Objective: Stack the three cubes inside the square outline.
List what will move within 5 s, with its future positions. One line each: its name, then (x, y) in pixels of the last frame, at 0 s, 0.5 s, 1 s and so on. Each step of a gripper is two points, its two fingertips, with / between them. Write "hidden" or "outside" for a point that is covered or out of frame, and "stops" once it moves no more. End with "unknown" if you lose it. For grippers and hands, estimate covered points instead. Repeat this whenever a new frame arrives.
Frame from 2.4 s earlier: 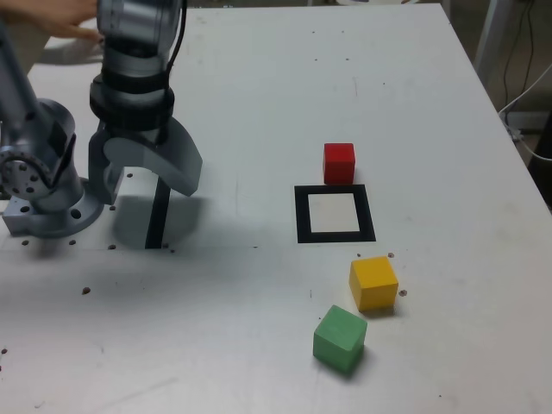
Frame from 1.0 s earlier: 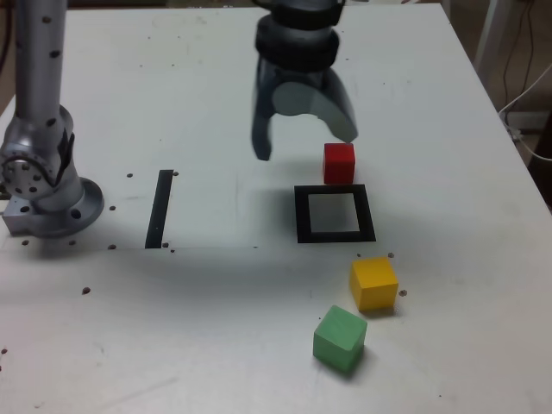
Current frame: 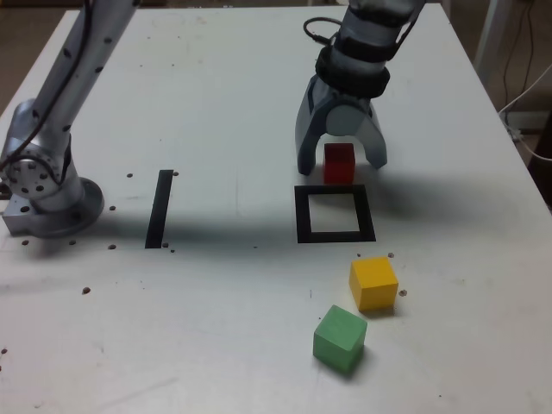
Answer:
red cube: (339, 164) (339, 164) (329, 165) (323, 184) (329, 198) (333, 198) stops
gripper: (350, 180)/(310, 170) (328, 173)/(313, 170) (327, 176)/(313, 172) (322, 194)/(307, 190) (330, 209)/(314, 205) (359, 214)/(317, 204) (382, 217)/(313, 200) (390, 197)/(311, 184) (414, 268)/(329, 252) (408, 294)/(333, 275) (362, 293)/(343, 288)

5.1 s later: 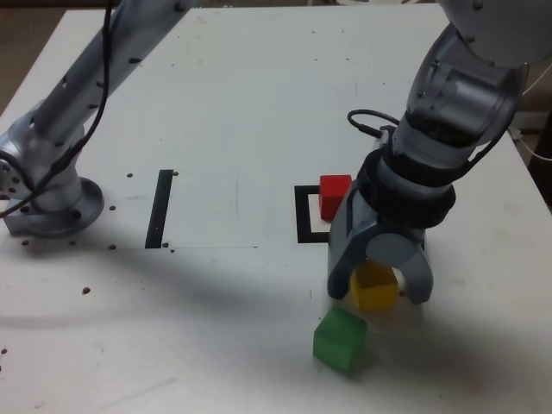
yellow cube: (373, 283) (369, 284) (364, 269) (342, 185) (333, 151) (338, 169) (344, 174) (344, 174) (344, 174) hidden hidden
gripper: (362, 292)/(345, 288) (363, 294)/(346, 289) (362, 278)/(345, 273) (341, 193)/(325, 189) (333, 162)/(317, 158) (338, 180)/(322, 176) (395, 195)/(322, 177) (392, 190)/(318, 172) (400, 178)/(315, 161) (397, 288)/(305, 249) (382, 359)/(295, 309)

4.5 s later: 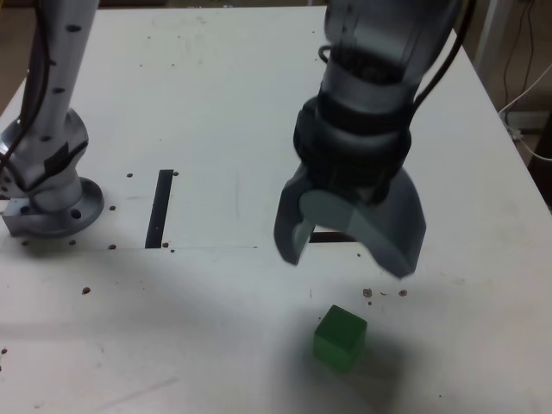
green cube: (340, 338) (340, 338) (340, 338) (334, 339) (329, 338) (332, 270) (337, 185) (341, 134) (341, 144) (346, 151) (346, 151)
gripper: (397, 288)/(305, 249) (382, 359)/(295, 309) (328, 380)/(294, 358) (316, 367)/(298, 356) (318, 368)/(300, 357) (319, 302)/(301, 292) (343, 177)/(325, 173) (340, 162)/(323, 158) (340, 172)/(323, 168) (401, 192)/(322, 171) (401, 180)/(321, 161)

